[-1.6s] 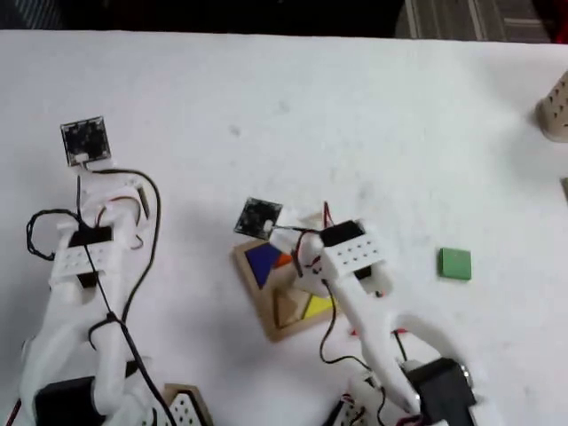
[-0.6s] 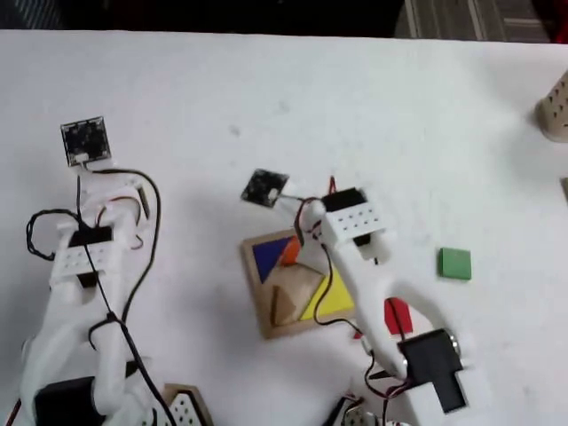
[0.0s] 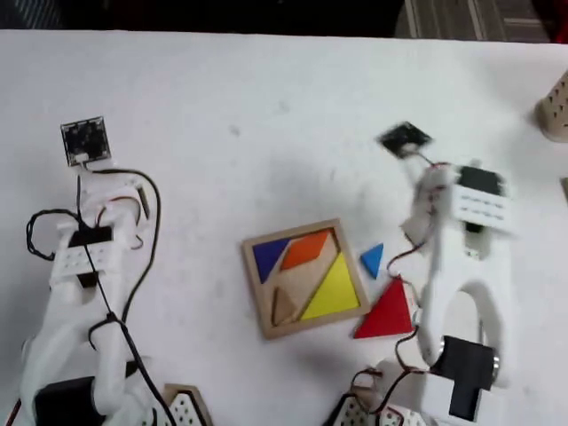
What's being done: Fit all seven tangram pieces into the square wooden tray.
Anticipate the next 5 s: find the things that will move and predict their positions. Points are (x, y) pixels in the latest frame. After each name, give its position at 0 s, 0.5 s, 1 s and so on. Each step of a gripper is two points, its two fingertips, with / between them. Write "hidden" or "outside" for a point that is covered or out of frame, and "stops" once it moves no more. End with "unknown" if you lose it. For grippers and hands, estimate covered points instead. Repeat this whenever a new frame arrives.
purple triangle: (268, 256) (268, 256) (268, 256) (268, 256) (271, 254) (277, 251) (281, 248) stops
orange parallelogram: (304, 250) (304, 250) (304, 251) (300, 256) (316, 248) (347, 232) (378, 227) (411, 268) (431, 293) stops
right gripper: (412, 231)/(428, 217) (354, 247)/(372, 229) (305, 260)/(323, 241) (297, 266)/(306, 245) (311, 259)/(319, 238) (340, 243)/(352, 224) (364, 236)/(380, 218) (372, 263)/(392, 243) (336, 296)/(358, 272) (289, 315)/(309, 288) (274, 319)/(292, 292)

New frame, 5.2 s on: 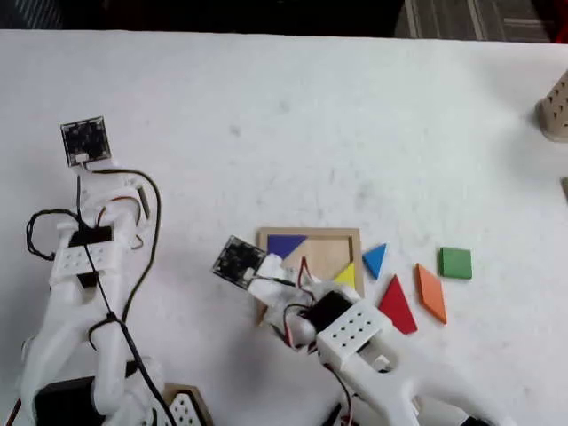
large yellow triangle: (335, 299) (335, 299) (327, 296) (322, 292) (318, 287) (316, 281) (316, 281) (317, 275) (309, 271) (298, 268) (318, 265)
right gripper: (272, 320)/(288, 294) (282, 304)/(302, 280) (300, 294)/(320, 272) (310, 284)/(330, 264) (319, 273)/(340, 255) (320, 270)/(341, 250) (321, 300)/(341, 280) (330, 300)/(352, 282) (306, 287)/(332, 265) (296, 276)/(326, 254) (279, 286)/(309, 259)

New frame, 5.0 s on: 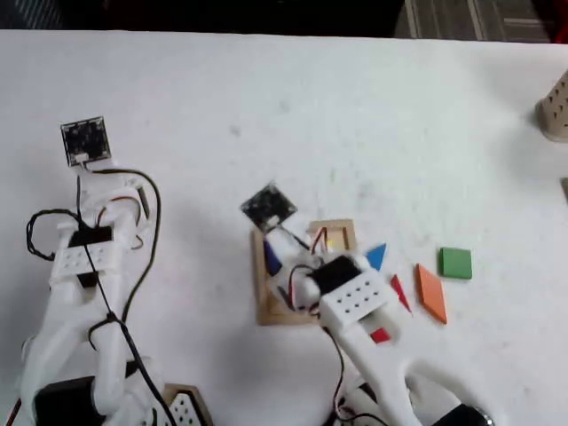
orange parallelogram: (431, 293) (431, 293) (431, 293) (431, 293) hidden hidden hidden hidden hidden (345, 243) (326, 254)
large yellow triangle: (318, 265) (329, 267) (337, 269) stops
large red triangle: (390, 318) (390, 318) (390, 318) (390, 318) (390, 318) (390, 318) (382, 330) stops
right gripper: (279, 286)/(309, 259) (306, 287)/(335, 264) (329, 281)/(359, 260) (320, 274)/(351, 251) (406, 269)/(441, 266) (399, 297)/(426, 288) (390, 300)/(415, 288) (402, 286)/(426, 280) (373, 269)/(389, 255) (343, 255)/(351, 233) (330, 264)/(322, 244)

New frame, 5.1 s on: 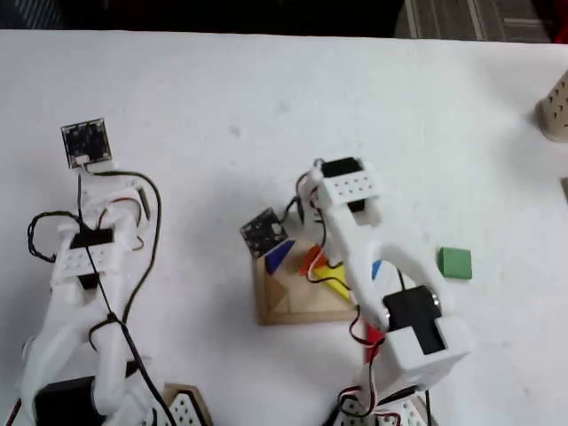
square wooden tray: (309, 272) (309, 272) (309, 272) (310, 268) (317, 250) stops
purple triangle: (278, 249) (276, 251) (276, 248) (277, 242) (281, 228) (282, 225) stops
orange parallelogram: (323, 256) (301, 249) (301, 248) (302, 243) (308, 228) hidden hidden hidden hidden (319, 215) (319, 215)
large yellow triangle: (338, 269) (338, 269) (338, 269) (338, 269) hidden (343, 243) stops
small brown triangle: (276, 292) (276, 292) (276, 292) (278, 288) (285, 271) stops
right gripper: (328, 265)/(318, 245) (309, 257)/(299, 239) (307, 257)/(301, 237) (306, 254)/(304, 233) (305, 241)/(306, 221) (293, 236)/(303, 217) (303, 233)/(319, 217) (352, 244)/(372, 232) (401, 255)/(425, 247) (435, 267)/(461, 261) (407, 282)/(432, 272)

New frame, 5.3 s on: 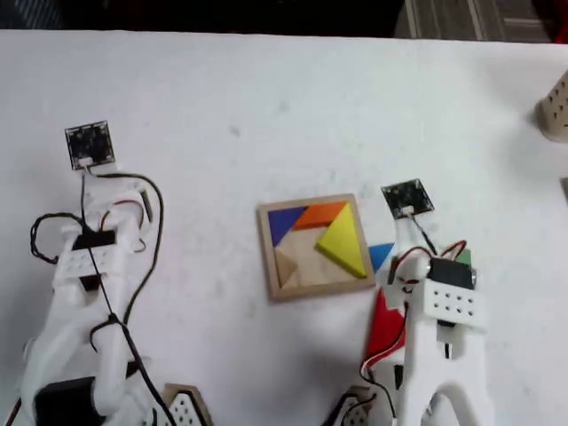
small blue triangle: (379, 255) (379, 255) (379, 255) (380, 256) (386, 262) (390, 266) (391, 267) (395, 269) (399, 271) (402, 272) hidden
right gripper: (390, 291)/(415, 279) (372, 270)/(402, 263) (360, 254)/(395, 253) (360, 252)/(395, 253) (363, 250)/(399, 254) (366, 252)/(402, 259) (375, 254)/(411, 263) (377, 257)/(413, 266) (377, 259)/(414, 268) (365, 250)/(401, 250) (336, 222)/(367, 203)

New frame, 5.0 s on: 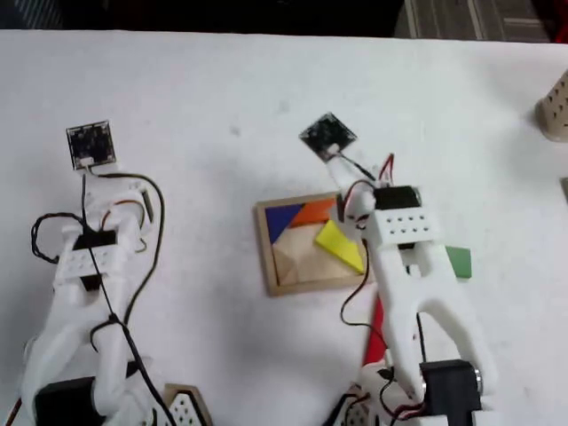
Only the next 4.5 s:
square wooden tray: (313, 243) (313, 244) (309, 256) stops
purple triangle: (280, 218) (280, 218) (270, 245) (269, 247) stops
orange parallelogram: (315, 212) (315, 212) (301, 223) stops
small brown triangle: (282, 264) (283, 265) (295, 288) stops
left gripper: (122, 193)/(109, 194) (122, 193)/(109, 194) (122, 193)/(109, 194) (122, 193)/(109, 194) (122, 193)/(109, 194) (122, 193)/(109, 194) (122, 193)/(109, 194) (130, 195)/(117, 196) (146, 199)/(133, 200) (147, 198)/(134, 199)
right gripper: (336, 222)/(367, 203) (363, 274)/(394, 261) (372, 266)/(403, 258) (374, 268)/(405, 260) (377, 271)/(409, 265) (377, 264)/(411, 263) (387, 261)/(421, 262) (389, 261)/(422, 262) (381, 264)/(411, 262) (379, 269)/(409, 265)

